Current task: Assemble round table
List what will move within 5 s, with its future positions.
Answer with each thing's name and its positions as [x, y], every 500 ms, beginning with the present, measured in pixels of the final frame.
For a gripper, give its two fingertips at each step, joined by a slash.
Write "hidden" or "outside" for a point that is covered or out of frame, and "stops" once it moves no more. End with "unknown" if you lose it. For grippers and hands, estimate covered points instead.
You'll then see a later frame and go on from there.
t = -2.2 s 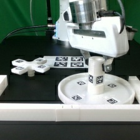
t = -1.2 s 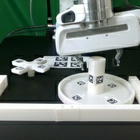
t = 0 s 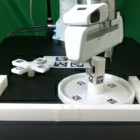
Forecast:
gripper: [92, 73]/[106, 65] [95, 74]/[101, 65] [101, 74]/[96, 66] [105, 73]/[91, 66] [102, 72]/[92, 67] [101, 72]/[92, 67] [98, 72]/[96, 67] [95, 72]/[98, 67] [92, 72]/[101, 67] [89, 71]/[103, 68] [88, 70]/[104, 69]

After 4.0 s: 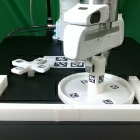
white round tabletop: [96, 90] [96, 90] [96, 91] [96, 91] [93, 91] stops
white cylindrical table leg: [97, 72] [96, 72] [96, 73] [96, 73] [93, 73] stops
gripper: [92, 72]/[101, 67] [89, 71]/[103, 68] [88, 70]/[104, 69] [84, 69]/[109, 67] [76, 61]/[101, 58] [66, 58]/[89, 54] [54, 53]/[77, 50] [29, 56]/[51, 54] [27, 58]/[49, 56] [19, 62]/[40, 60] [18, 66]/[39, 64]

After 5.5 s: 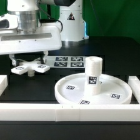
white cross-shaped table base: [31, 66] [31, 66] [33, 65] [60, 44] [96, 33] [97, 38] [97, 43] [94, 48] [94, 51] [94, 54] [94, 54]
gripper: [18, 67]/[40, 64] [22, 67]/[36, 65] [25, 65]/[39, 64] [54, 42]/[70, 40] [86, 32]/[104, 31] [86, 38]/[103, 37] [88, 42]/[105, 40] [85, 47]/[102, 45] [86, 52]/[102, 50] [86, 54]/[102, 52] [86, 54]/[102, 52]

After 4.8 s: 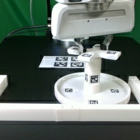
white round tabletop: [93, 90] [92, 89] [94, 89] [96, 89] stops
white cylindrical table leg: [93, 72] [92, 72] [94, 71] [96, 71] stops
white cross-shaped table base: [94, 54] [94, 54] [95, 54] [96, 54] [97, 54] [97, 54] [97, 55] stops
gripper: [86, 54]/[102, 52] [84, 54]/[101, 52] [86, 53]/[104, 53] [89, 53]/[105, 54] [91, 52]/[103, 55] [95, 52]/[99, 56] [98, 52]/[96, 56] [100, 44]/[99, 49] [98, 44]/[103, 48] [96, 45]/[116, 47] [93, 47]/[119, 47]

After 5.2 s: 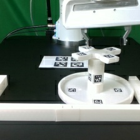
gripper: [93, 46]/[120, 45] [96, 48]/[121, 45] [94, 52]/[109, 46] [94, 52]/[102, 47] [96, 54]/[97, 49] [95, 57]/[98, 50] [96, 58]/[100, 51] [94, 58]/[97, 53] [92, 58]/[97, 53] [88, 57]/[101, 54] [88, 56]/[105, 55]

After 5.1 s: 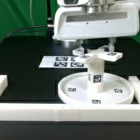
gripper: [88, 56]/[105, 55] [87, 56]/[105, 56] [89, 54]/[102, 55] [94, 54]/[100, 57] [96, 54]/[99, 58] [94, 44]/[104, 49] [91, 47]/[110, 50] [90, 49]/[117, 48] [89, 51]/[115, 47] [89, 52]/[111, 46] [92, 53]/[103, 46]

